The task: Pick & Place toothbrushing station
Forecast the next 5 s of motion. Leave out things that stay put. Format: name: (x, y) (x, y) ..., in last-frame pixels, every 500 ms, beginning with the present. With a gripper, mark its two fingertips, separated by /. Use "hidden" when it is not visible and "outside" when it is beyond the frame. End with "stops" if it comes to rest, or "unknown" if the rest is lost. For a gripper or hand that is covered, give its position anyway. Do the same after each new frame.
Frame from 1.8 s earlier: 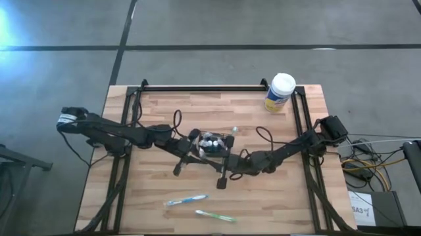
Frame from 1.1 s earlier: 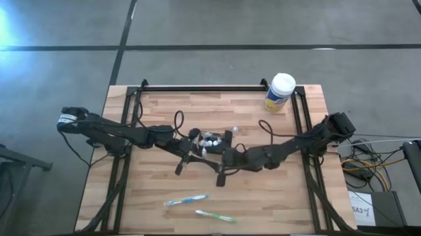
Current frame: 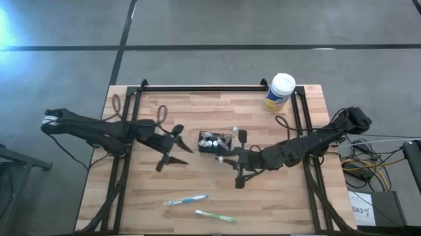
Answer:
white toothbrush: (220, 159) (223, 152) (226, 146) (226, 143) (223, 145) (220, 148) stops
robot's left gripper: (194, 152)/(189, 163) (167, 151)/(167, 152) (165, 152)/(165, 153) (165, 152)/(165, 152) (166, 152)/(165, 152) (166, 152)/(166, 152) (166, 152)/(166, 152) (166, 152)/(166, 152) (167, 149)/(167, 149) (168, 144)/(168, 144) (169, 140)/(169, 141)
robot's right gripper: (215, 157)/(215, 156) (230, 142)/(230, 142) (226, 137)/(226, 137) (223, 140)/(223, 139) (222, 142)/(222, 142) (221, 144)/(223, 140) (221, 141)/(224, 134) (237, 151)/(238, 143) (255, 149)/(255, 149) (257, 139)/(257, 139) (262, 139)/(262, 139)

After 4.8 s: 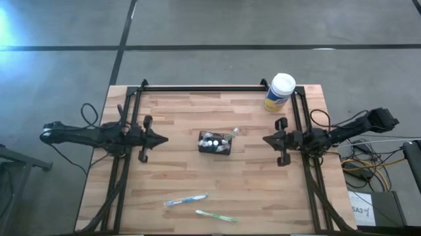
robot's right gripper: (263, 138)/(263, 138) (260, 141)/(260, 141) (257, 143)/(257, 143) (255, 141)/(255, 141) (236, 145)/(236, 145) (215, 169)/(215, 169) (200, 179)/(200, 179) (192, 191)/(192, 190) (190, 201)/(188, 193) (196, 201)/(194, 193) (195, 197)/(194, 194)

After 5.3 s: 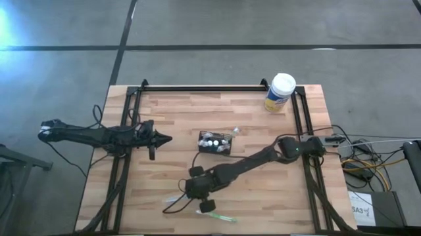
blue toothbrush: (187, 197) (196, 190) (208, 176) (211, 168) (206, 152) (205, 149) (205, 148) (205, 148) (205, 147) (198, 148) (186, 137)
robot's left gripper: (173, 139)/(173, 139) (172, 143)/(172, 143) (172, 138)/(172, 138) (171, 146)/(171, 147) (186, 143)/(185, 147) (202, 137)/(200, 152) (207, 146)/(202, 161) (207, 147)/(204, 155) (206, 148)/(206, 150) (202, 149)/(202, 150) (182, 142)/(182, 143)
robot's right gripper: (194, 195)/(193, 194) (194, 193)/(194, 192) (213, 176)/(213, 175) (215, 168)/(215, 167) (211, 153)/(211, 153) (210, 150)/(210, 149) (209, 149)/(209, 148) (209, 149)/(209, 148) (209, 148)/(209, 148) (210, 149)/(210, 146) (213, 147)/(213, 139)

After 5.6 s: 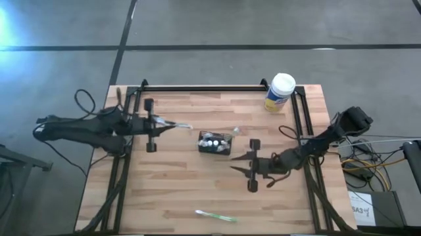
blue toothbrush: (172, 124) (192, 124) (201, 129) (205, 131) (207, 134) stops
robot's left gripper: (171, 122)/(171, 124) (198, 124)/(198, 125) (206, 129)/(206, 130) (210, 131)/(210, 132) (211, 132)/(211, 134) (210, 126)/(209, 137) (205, 118)/(205, 133) (191, 112)/(191, 128) (152, 129)/(152, 131) (156, 137)/(156, 138) (155, 143)/(155, 143)
robot's right gripper: (230, 165)/(230, 159) (231, 164)/(231, 162) (231, 165)/(231, 162) (231, 165)/(231, 162) (231, 165)/(231, 162) (231, 164)/(231, 162) (231, 165)/(231, 162) (231, 164)/(231, 161) (230, 165)/(230, 162) (229, 166)/(229, 164) (223, 171)/(223, 168)

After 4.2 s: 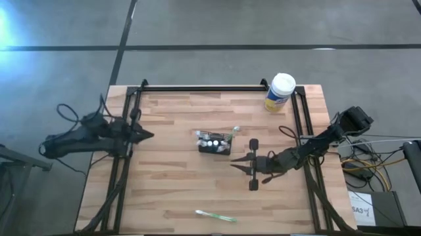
green toothbrush: (216, 216) (216, 216) (216, 216) (216, 216) (216, 216) (216, 216) (216, 216) hidden (217, 180) (226, 165) (234, 146)
robot's left gripper: (154, 134)/(153, 135) (157, 138)/(157, 139) (156, 143)/(155, 144) (157, 137)/(157, 138) (156, 142)/(156, 142) (157, 143)/(157, 143) (158, 142)/(158, 142) (159, 138)/(159, 139) (160, 138)/(160, 138) (160, 136)/(160, 136) (164, 136)/(164, 137)
robot's right gripper: (230, 164)/(231, 161) (231, 176)/(230, 174) (223, 175)/(223, 173) (208, 191)/(208, 189) (198, 205)/(199, 203) (200, 214)/(203, 205) (205, 216)/(207, 206) (208, 210)/(209, 207) (200, 196)/(200, 196) (224, 169)/(224, 168) (233, 144)/(232, 144)

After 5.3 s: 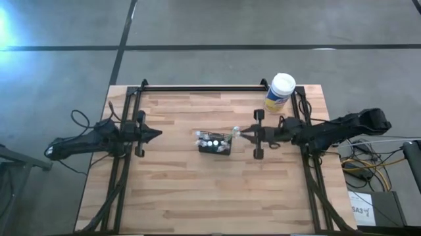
green toothbrush: (236, 136) (230, 134) (227, 133) (225, 133) (225, 133) (225, 134) (227, 136) stops
robot's left gripper: (162, 133)/(162, 133) (164, 131)/(164, 131) (164, 130)/(164, 130) (164, 130)/(164, 130) (163, 127)/(163, 128) (164, 128)/(164, 128) (163, 127)/(163, 127) (163, 127)/(163, 127) (163, 127)/(164, 127) (163, 127)/(163, 127) (157, 121)/(157, 122)
robot's right gripper: (236, 134)/(236, 134) (230, 132)/(230, 132) (225, 129)/(225, 129) (224, 130)/(224, 129) (223, 130)/(223, 130) (225, 131)/(225, 131) (228, 135)/(228, 135) (228, 136)/(228, 135) (227, 137)/(228, 132) (228, 134)/(229, 131) (230, 131)/(231, 127)

